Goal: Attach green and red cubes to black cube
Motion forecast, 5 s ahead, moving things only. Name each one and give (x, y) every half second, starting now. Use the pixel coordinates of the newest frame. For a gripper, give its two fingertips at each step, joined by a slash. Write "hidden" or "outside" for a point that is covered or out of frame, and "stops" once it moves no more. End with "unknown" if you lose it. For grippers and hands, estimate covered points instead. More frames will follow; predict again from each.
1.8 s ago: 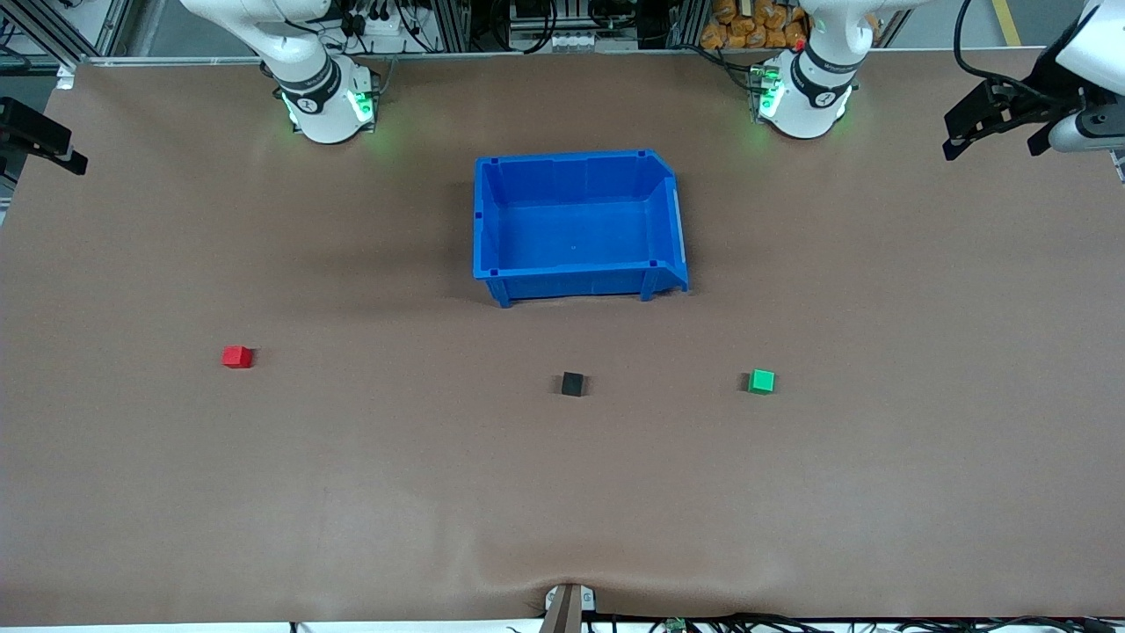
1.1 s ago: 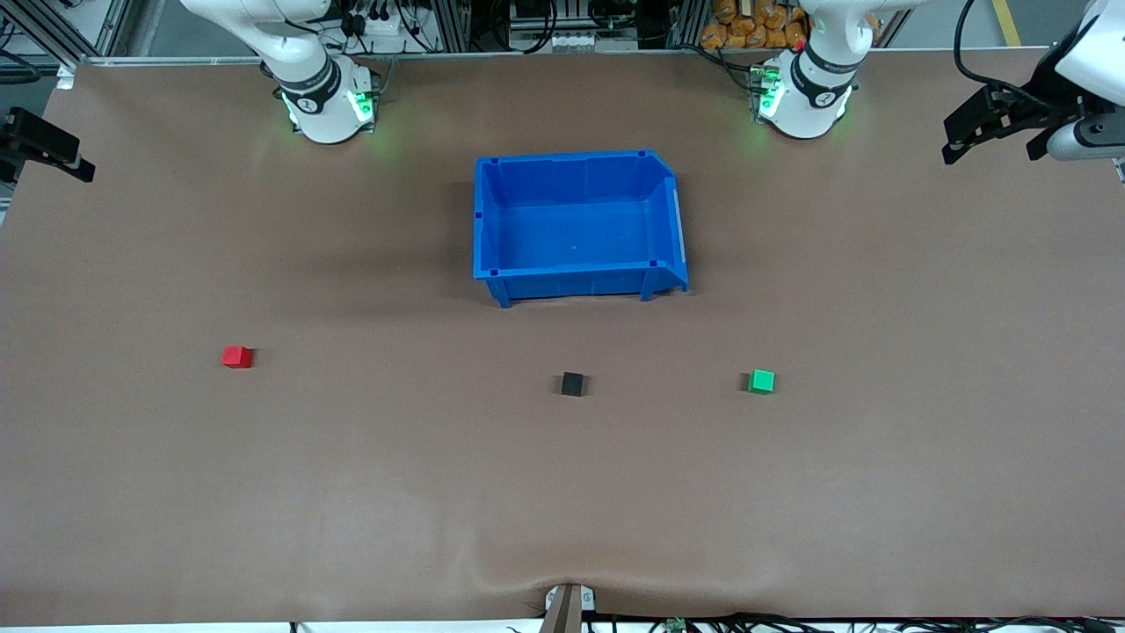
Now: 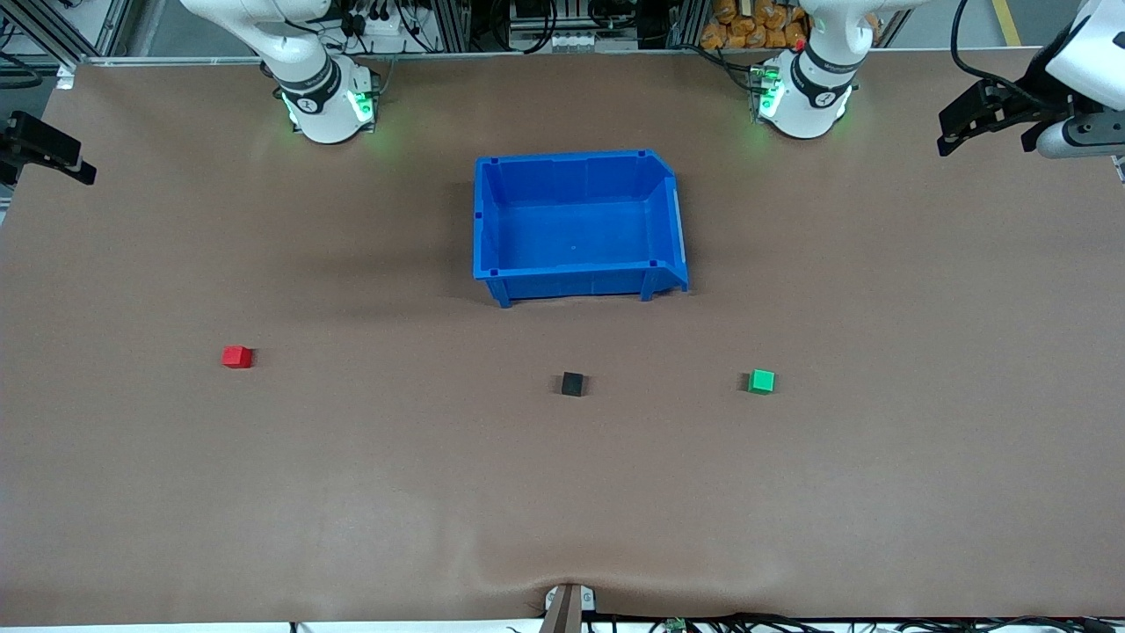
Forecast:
left gripper: (93, 183)/(95, 171) (102, 194)/(104, 182) (111, 206)/(112, 192) (117, 215)/(119, 201) (123, 224)/(124, 211) (128, 235)/(130, 222) (134, 246)/(135, 234) (139, 257)/(141, 244) (146, 268)/(148, 257) (154, 280)/(156, 269) (163, 288)/(165, 276)
right gripper: (940, 153)/(942, 114) (921, 160)/(921, 124) (907, 174)/(906, 140) (877, 219)/(875, 191) (843, 261)/(841, 238) (817, 286)/(814, 266) (791, 311)/(787, 294) (759, 324)/(755, 309) (744, 338)/(740, 322) (758, 351)/(754, 335) (753, 359)/(750, 343)

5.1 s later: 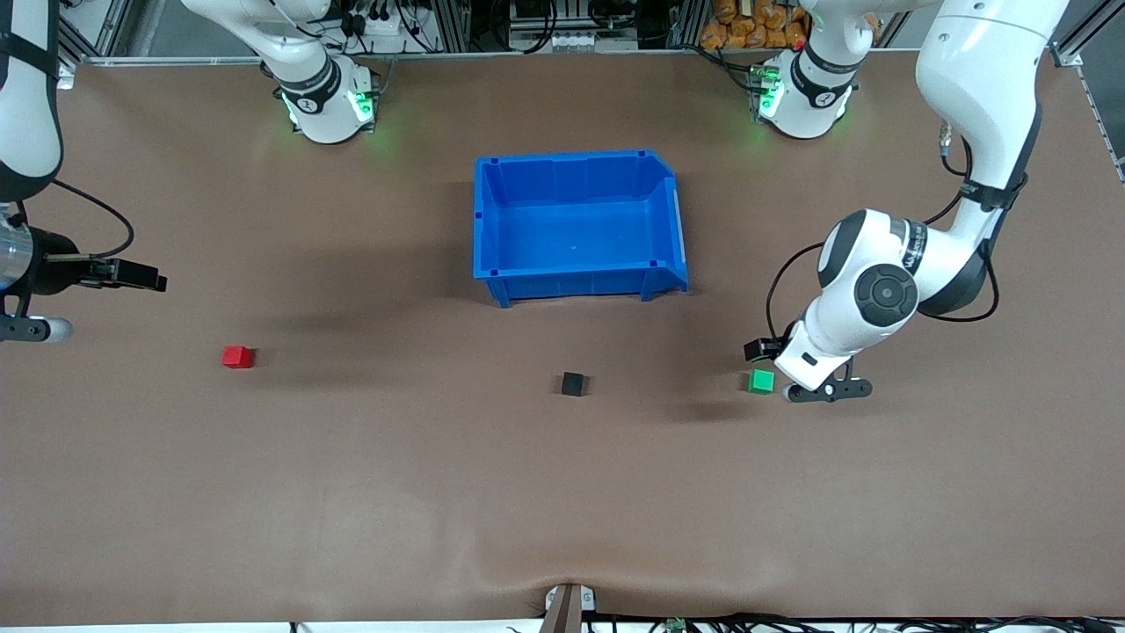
green cube: (761, 382) (761, 382) (761, 382) (761, 382) (761, 382) hidden hidden hidden hidden hidden (605, 386)
left gripper: (165, 290)/(167, 278) (173, 296)/(175, 284) (179, 302)/(180, 291) (184, 307)/(186, 296) (190, 314)/(192, 302) (197, 319)/(198, 309) (201, 327)/(203, 316) (205, 333)/(207, 322) (208, 339)/(210, 328) (211, 344)/(213, 334) (211, 350)/(213, 339)
right gripper: (749, 360)/(745, 345) (735, 367)/(730, 351) (735, 377)/(728, 359) (739, 384)/(731, 365) (746, 389)/(737, 368) (751, 390)/(742, 368) (738, 391)/(730, 369) (697, 394)/(689, 372) (655, 397)/(648, 376) (621, 400)/(616, 376) (608, 404)/(608, 373)

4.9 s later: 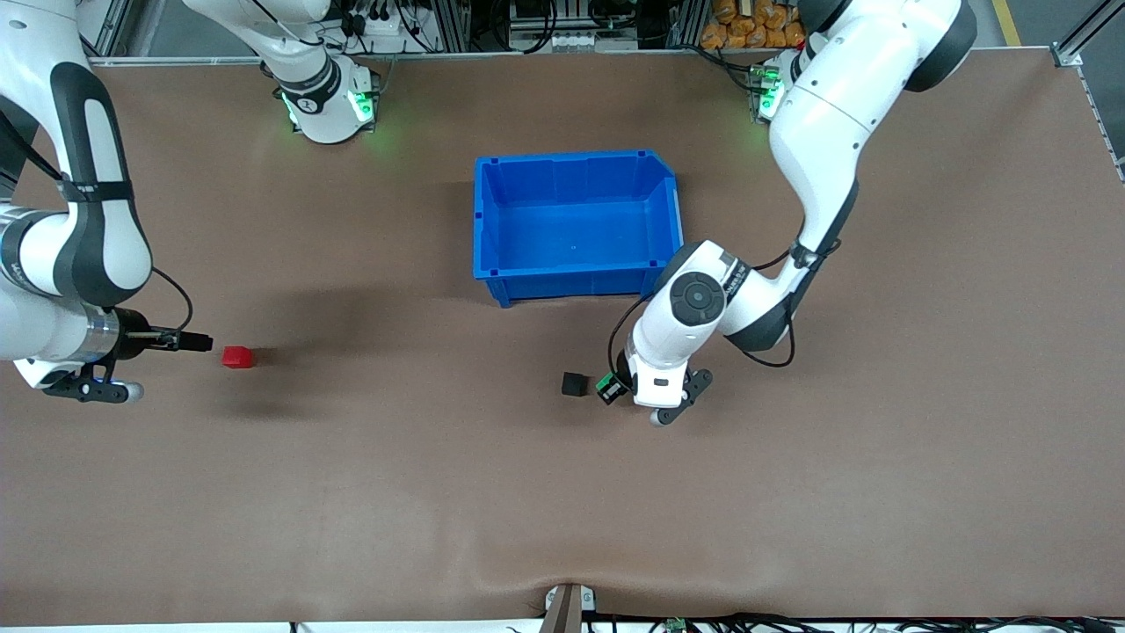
left gripper: (211, 348)/(213, 338) (213, 353)/(214, 343) (216, 361)/(218, 351) (222, 365)/(222, 353) (228, 366)/(229, 353) (232, 367)/(234, 354) (237, 368)/(237, 355) stops
right gripper: (608, 401)/(610, 371) (608, 411)/(605, 376) (602, 411)/(597, 376) (598, 401)/(593, 369) (598, 398)/(592, 366) (600, 398)/(593, 366) (603, 399)/(594, 366) (601, 399)/(592, 364) (598, 411)/(591, 360) (625, 396)/(628, 349) (653, 381)/(666, 337)

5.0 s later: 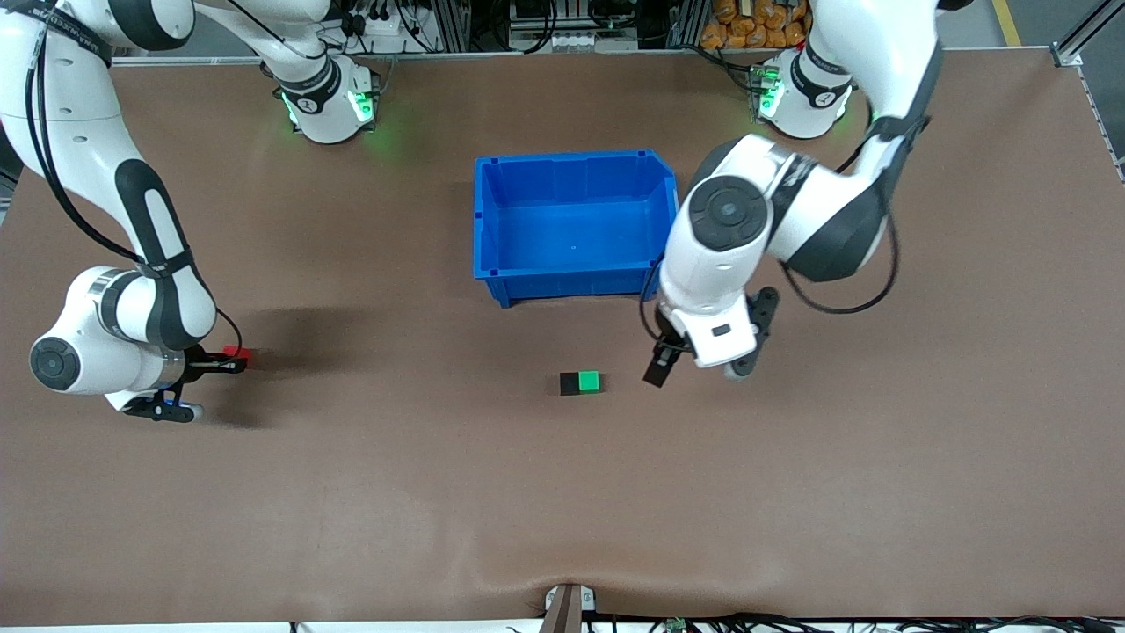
red cube: (237, 357) (244, 354) (251, 351) (259, 348) (274, 345) (285, 345) (299, 345) (312, 347) (329, 348) (347, 352) (359, 354)
left gripper: (244, 371)/(243, 355) (251, 367)/(246, 351) (257, 364)/(249, 347) (264, 360)/(253, 342) (279, 357)/(265, 338) (290, 357)/(276, 337) (304, 357)/(290, 336) (315, 359)/(303, 338) (331, 362)/(322, 338) (348, 366)/(340, 340) (358, 369)/(352, 343)
right gripper: (652, 382)/(664, 338) (745, 333)/(750, 297) (837, 285)/(836, 256) (922, 239)/(915, 216) (957, 210)/(954, 184) (972, 210)/(970, 181) (967, 222)/(968, 189) (984, 221)/(988, 186) (984, 216)/(988, 181) stops

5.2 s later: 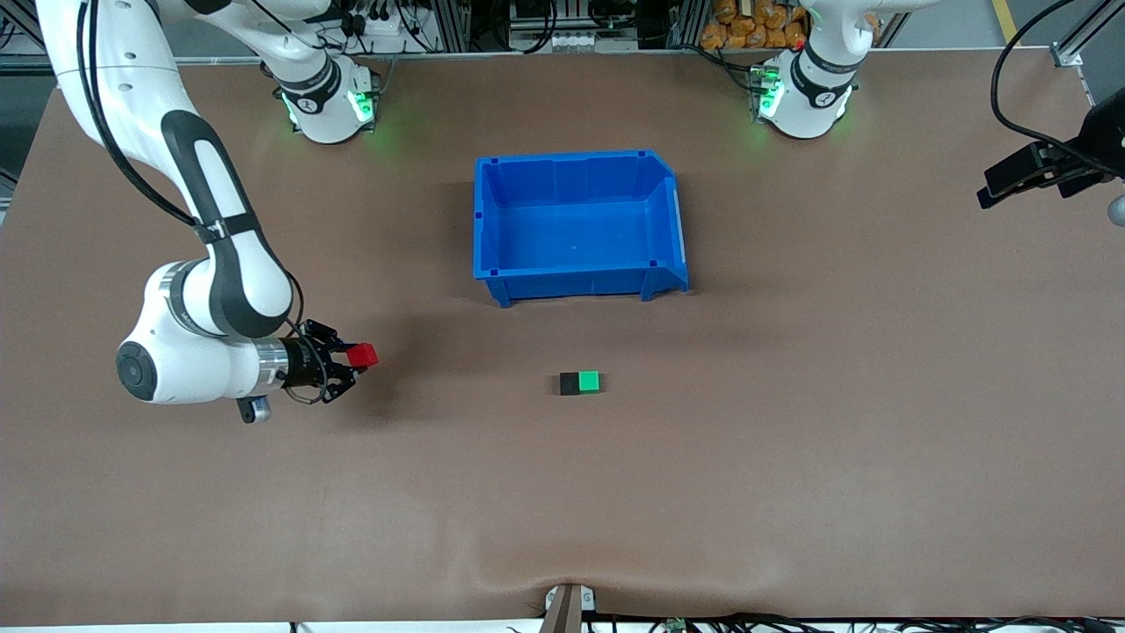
red cube: (362, 355) (380, 362) (392, 368) (406, 371) (420, 375) (435, 376) (450, 378) (462, 377) (470, 380) (487, 384) (499, 387)
left gripper: (360, 369)/(355, 345) (376, 376)/(373, 350) (388, 382)/(387, 355) (401, 385)/(402, 358) (415, 389)/(417, 361) (429, 390)/(432, 362) (443, 392)/(447, 364) (455, 391)/(458, 363) (463, 394)/(468, 366) (480, 398)/(485, 370) (492, 401)/(498, 373)

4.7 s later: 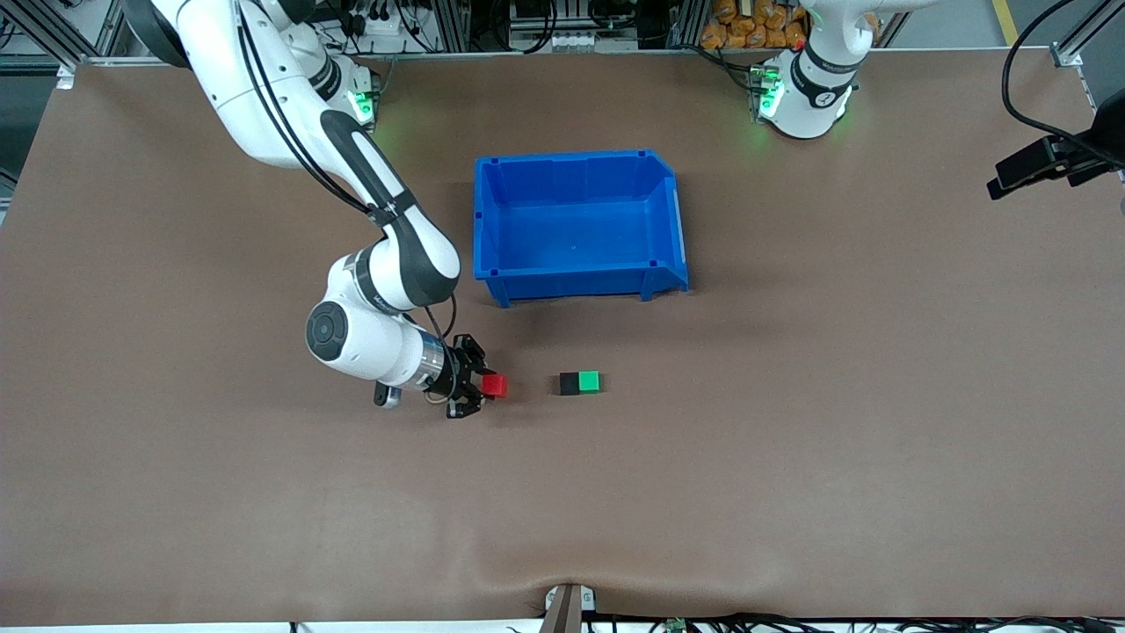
red cube: (494, 385) (503, 388) (513, 391) (525, 391) (537, 389) (541, 386) (545, 385) stops
left gripper: (487, 399)/(492, 371) (496, 402)/(502, 374) (506, 405)/(511, 377) (518, 405)/(524, 377) (528, 404)/(535, 375) (532, 402)/(539, 372) (536, 401)/(543, 371) (540, 399)/(547, 369) (542, 400)/(548, 369) stops
right gripper: (991, 197)/(997, 165) (990, 195)/(995, 164) (988, 194)/(994, 162) (986, 193)/(990, 162) (981, 193)/(985, 162) (978, 193)/(983, 162) (976, 193)/(981, 162) (974, 193)/(979, 162) (959, 194)/(963, 162) (944, 195)/(947, 162) (929, 196)/(930, 159)

